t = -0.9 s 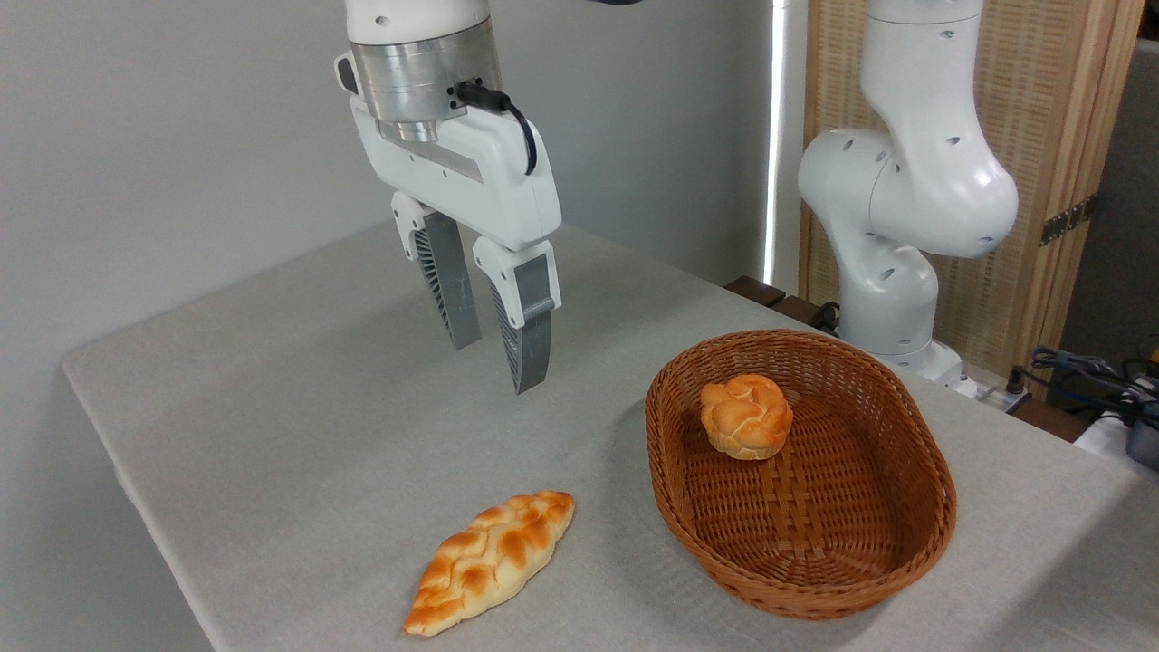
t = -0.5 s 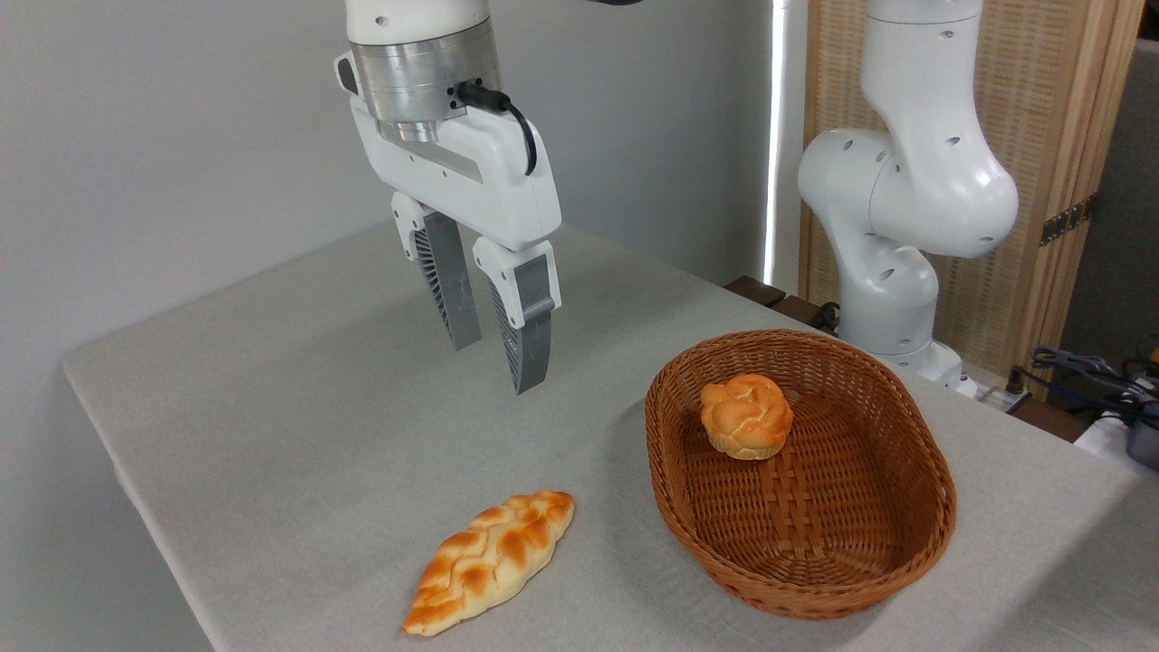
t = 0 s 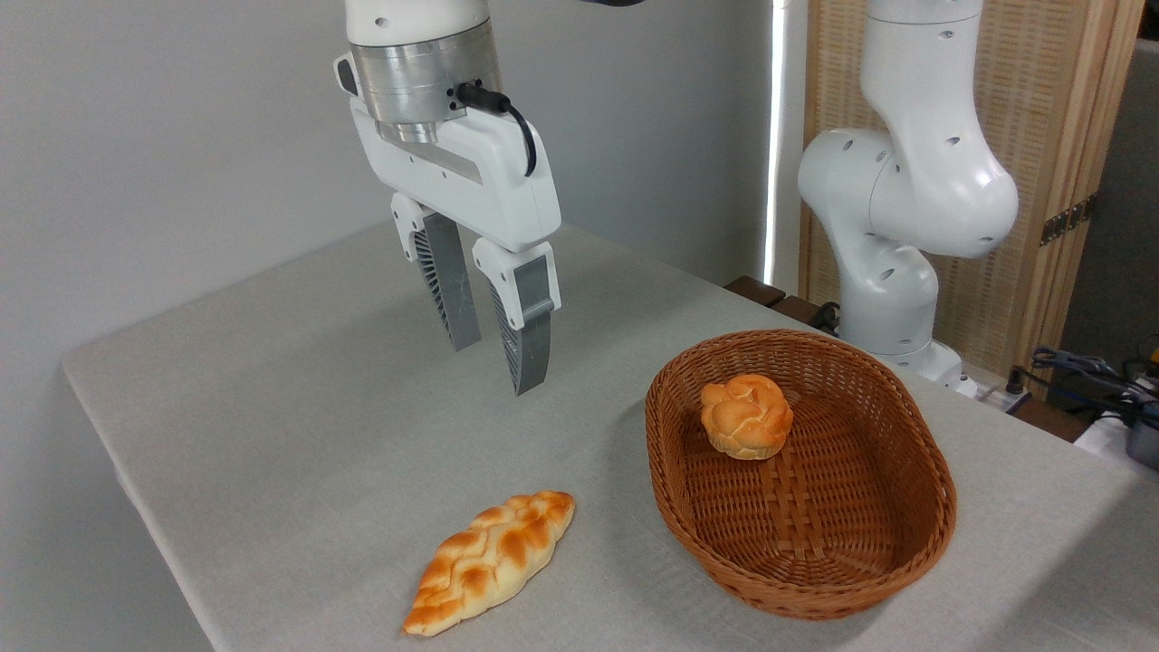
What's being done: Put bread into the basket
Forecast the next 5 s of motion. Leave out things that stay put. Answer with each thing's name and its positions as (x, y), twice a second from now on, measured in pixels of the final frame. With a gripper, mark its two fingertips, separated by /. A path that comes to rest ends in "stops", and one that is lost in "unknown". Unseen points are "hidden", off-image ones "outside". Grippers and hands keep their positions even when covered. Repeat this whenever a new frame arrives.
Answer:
long braided bread: (491, 561) (491, 561) (491, 561) (491, 561) (491, 561) (488, 561) (484, 516) (645, 448) (760, 435) (772, 455) (784, 474)
robot gripper: (467, 344)/(531, 388) (458, 404)/(518, 453) (464, 493)/(522, 545) (476, 518)/(532, 569) (480, 524)/(531, 570) (485, 532)/(526, 567) (490, 491)/(516, 510) (656, 425)/(681, 444) (775, 418)/(801, 440) (790, 443)/(816, 470) (805, 469)/(832, 499)

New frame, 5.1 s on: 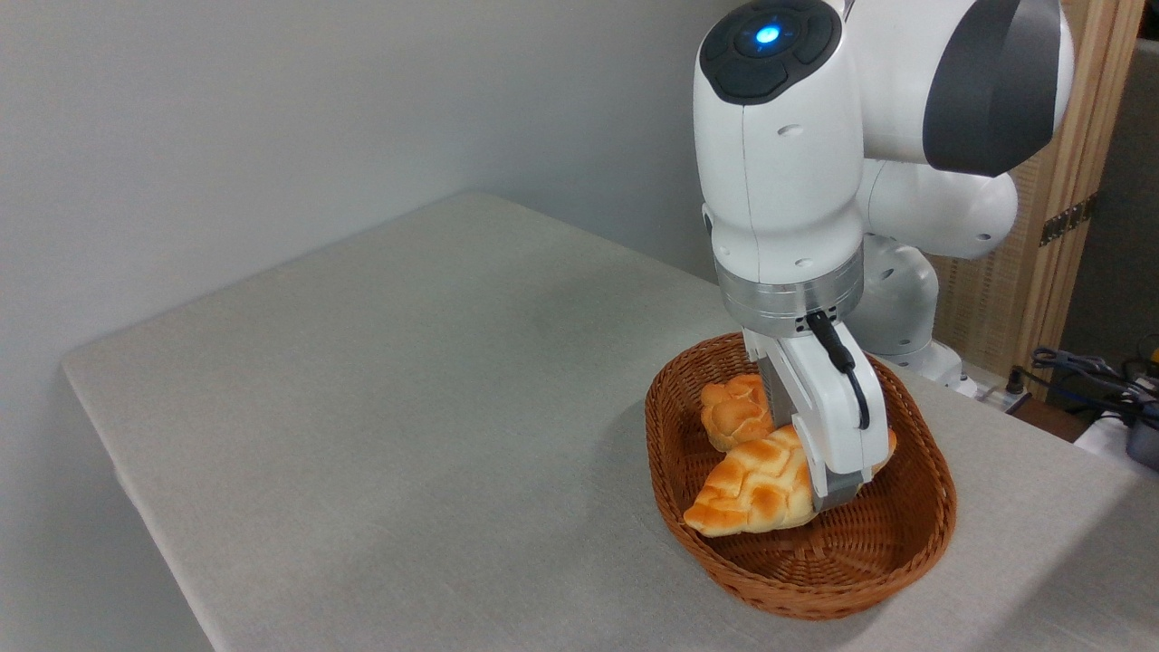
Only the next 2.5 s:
long braided bread: (786, 478) (795, 518) stops
robot gripper: (808, 475)/(835, 505) (784, 431)/(838, 509) (619, 344)/(681, 413) (469, 340)/(532, 388) (463, 337)/(527, 384) (456, 333)/(522, 380)

